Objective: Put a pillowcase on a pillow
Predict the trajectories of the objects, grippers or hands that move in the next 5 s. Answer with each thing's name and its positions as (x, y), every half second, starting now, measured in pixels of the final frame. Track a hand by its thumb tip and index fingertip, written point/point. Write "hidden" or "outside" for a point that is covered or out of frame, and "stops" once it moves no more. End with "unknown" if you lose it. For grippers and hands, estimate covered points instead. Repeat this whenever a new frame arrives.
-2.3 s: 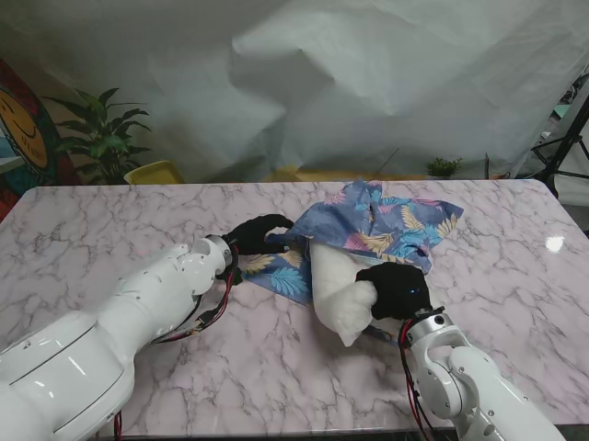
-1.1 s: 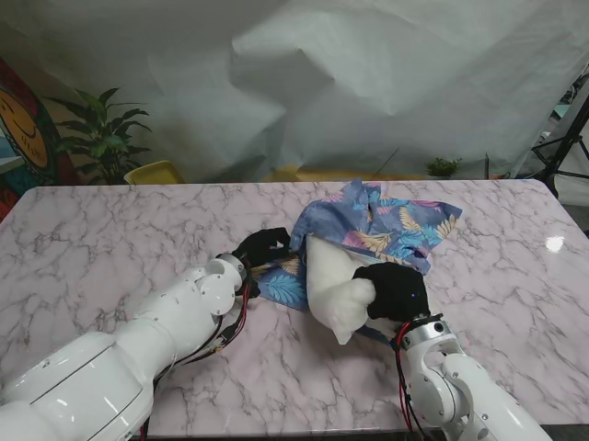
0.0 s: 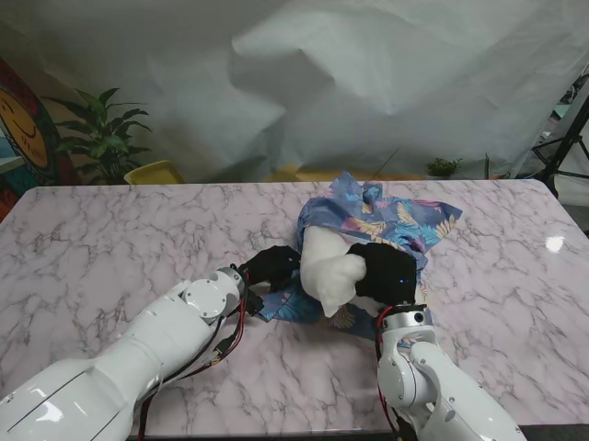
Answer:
white pillow: (352, 260) (352, 262) (354, 263) (354, 263) (351, 264) (347, 263) (348, 260) (352, 254) (357, 248) (358, 246) (349, 246)
blue leaf-patterned pillowcase: (355, 253) (353, 255) (353, 255) (353, 255) (352, 257) (350, 259) (348, 261) (352, 268) (358, 274) (361, 277) (355, 274)
left hand: (297, 267)/(302, 257) (291, 270)/(290, 259) (290, 262)/(287, 250) (285, 261)/(275, 233) (295, 266)/(292, 238) (292, 259)/(293, 234) (297, 261)/(294, 234) (307, 274)/(301, 247) (317, 289)/(309, 262) (323, 296)/(315, 267) (321, 295)/(314, 269)
right hand: (353, 287)/(348, 251) (354, 290)/(348, 253) (356, 292)/(350, 255) (356, 292)/(351, 255) (350, 295)/(343, 258) (347, 297)/(338, 258) (349, 293)/(342, 254) (346, 279)/(342, 239) (342, 263)/(342, 223) (341, 260)/(345, 222) (335, 280)/(336, 248)

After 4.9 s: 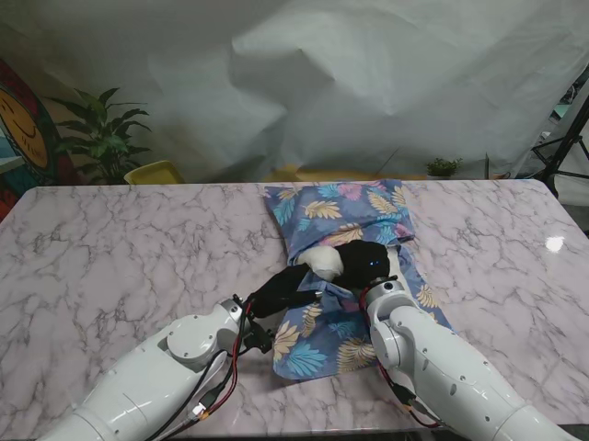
white pillow: (350, 246) (348, 244) (350, 246) (350, 248) (350, 248) (350, 248) (349, 251) (347, 251) (340, 246) stops
blue leaf-patterned pillowcase: (355, 276) (354, 268) (358, 267) (358, 271) (358, 271) (357, 270) (355, 272) (354, 273) (350, 271) stops
left hand: (320, 295)/(312, 268) (324, 293)/(326, 272) (322, 300)/(327, 294) (313, 254)/(326, 244) (318, 293)/(335, 255) (321, 292)/(336, 244) (325, 285)/(342, 253) (327, 280)/(333, 257) (327, 279)/(326, 257) (324, 279)/(321, 257) (323, 282)/(322, 259)
right hand: (334, 280)/(335, 248) (340, 279)/(339, 249) (341, 291)/(334, 257) (347, 297)/(336, 262) (349, 298)/(339, 261) (344, 296)/(338, 256) (341, 291)/(342, 251) (335, 297)/(353, 277) (342, 295)/(354, 281) (339, 286)/(360, 284) (339, 305)/(363, 295)

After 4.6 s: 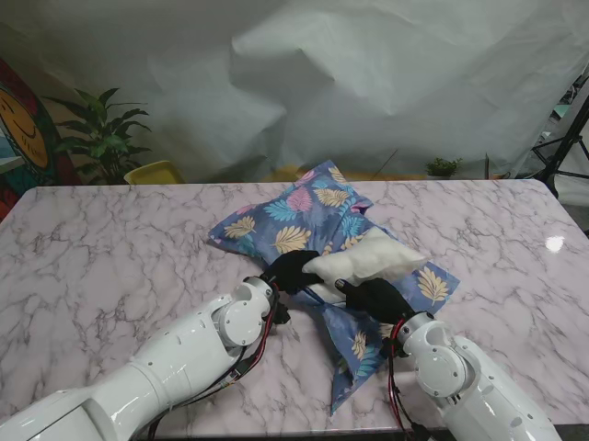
white pillow: (334, 243) (337, 246) (337, 245) (337, 246) (335, 249) (338, 243) (339, 242) (337, 247) (334, 253) stops
left hand: (323, 279)/(320, 256) (323, 283)/(322, 260) (324, 286)/(323, 262) (322, 289)/(322, 264) (318, 297)/(322, 269) (313, 270)/(317, 244) (328, 273)/(336, 257) (333, 284)/(343, 270) (335, 295)/(345, 281) (339, 303)/(347, 288) (344, 307)/(349, 289)
right hand: (338, 284)/(362, 285) (340, 310)/(364, 297) (357, 301)/(382, 286) (341, 271)/(366, 259) (329, 261)/(350, 250) (332, 263)/(354, 251) (326, 266)/(349, 254) (324, 264)/(346, 254) (322, 262)/(344, 252) stops

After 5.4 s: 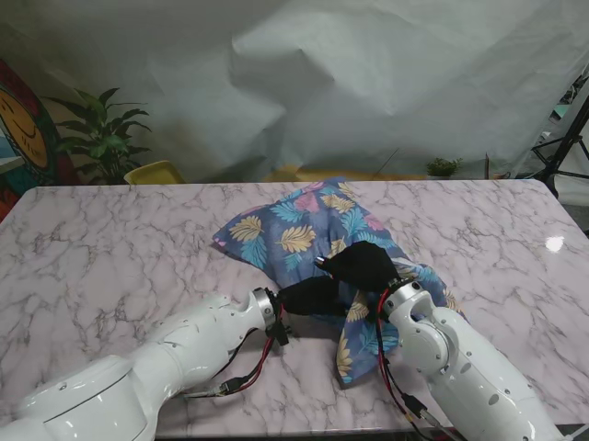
white pillow: (336, 257) (351, 266) (355, 269) (357, 269) (357, 269) (356, 269) (355, 269) (355, 270) hidden hidden hidden
blue leaf-patterned pillowcase: (344, 269) (361, 285) (363, 290) (363, 293) (362, 293) (362, 293) (362, 293) (362, 292) (359, 284) (359, 286) (358, 295)
left hand: (348, 311)/(350, 290) (351, 317)/(352, 299) (350, 318)/(352, 302) (348, 319)/(349, 302) (347, 318)/(348, 301) (348, 316)/(348, 299) (347, 315)/(348, 299) (347, 316)/(348, 299) (347, 315)/(347, 298) (343, 310)/(341, 296) (337, 311)/(336, 302)
right hand: (317, 261)/(340, 254) (357, 275)/(383, 269) (386, 290)/(412, 291) (396, 278)/(427, 293) (395, 274)/(422, 291) (390, 320)/(410, 314) (406, 343)/(411, 312) (407, 295)/(427, 284) (382, 257)/(403, 249) (371, 264)/(384, 250) (377, 276)/(388, 259)

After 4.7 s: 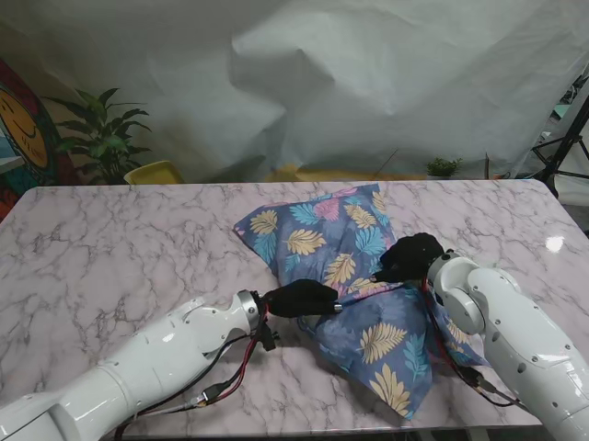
white pillow: hidden hidden hidden (339, 273) (340, 266) (341, 257) (341, 257) (340, 258) (339, 260) (341, 263) hidden
blue leaf-patterned pillowcase: (360, 291) (356, 297) (353, 297) (347, 285) (350, 274) (354, 263) (354, 263) (353, 262) (355, 262) (360, 264) (359, 269)
left hand: (341, 308)/(338, 296) (334, 314)/(335, 306) (335, 311)/(352, 292) (352, 302)/(364, 275) (344, 291)/(358, 267) (330, 278)/(346, 261) (331, 275)/(346, 256) (333, 281)/(349, 260) (340, 286)/(355, 261) (349, 288)/(364, 258) (350, 289)/(367, 258)
right hand: (372, 278)/(382, 261) (380, 274)/(392, 257) (399, 250)/(416, 225) (372, 301)/(385, 281) (379, 306)/(386, 281) (397, 298)/(394, 266) (385, 282)/(398, 259) (384, 287)/(388, 262) (376, 289)/(373, 264) (359, 293)/(356, 267) (352, 305)/(353, 280)

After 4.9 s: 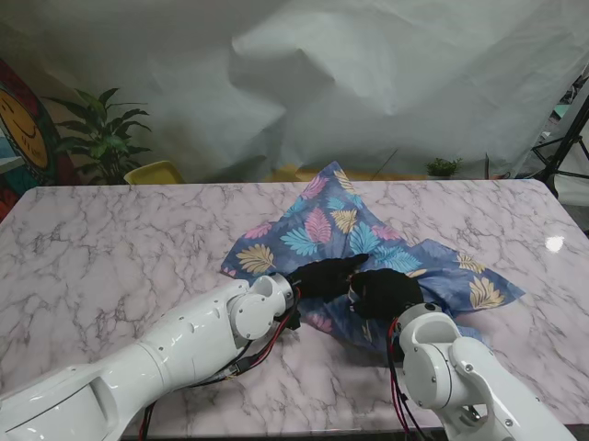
blue leaf-patterned pillowcase: (360, 268) (353, 274) (341, 280) (330, 276) (324, 272) (319, 269) (315, 271) stops
left hand: (351, 288)/(368, 256) (347, 298)/(362, 265) (334, 306)/(346, 278) (317, 292)/(325, 266) (304, 274)/(309, 249) (290, 269)/(294, 242) (283, 281)/(284, 250) (276, 266)/(272, 235) (260, 247)/(251, 208) (244, 251)/(233, 216) (234, 254)/(223, 220)
right hand: (352, 307)/(352, 280) (348, 297)/(357, 277) (353, 282)/(364, 266) (348, 279)/(358, 262) (351, 289)/(360, 269) (349, 302)/(360, 279) (352, 306)/(359, 281) (351, 297)/(363, 268) (359, 267)/(371, 232) (384, 253)/(400, 221) (393, 250)/(408, 220)

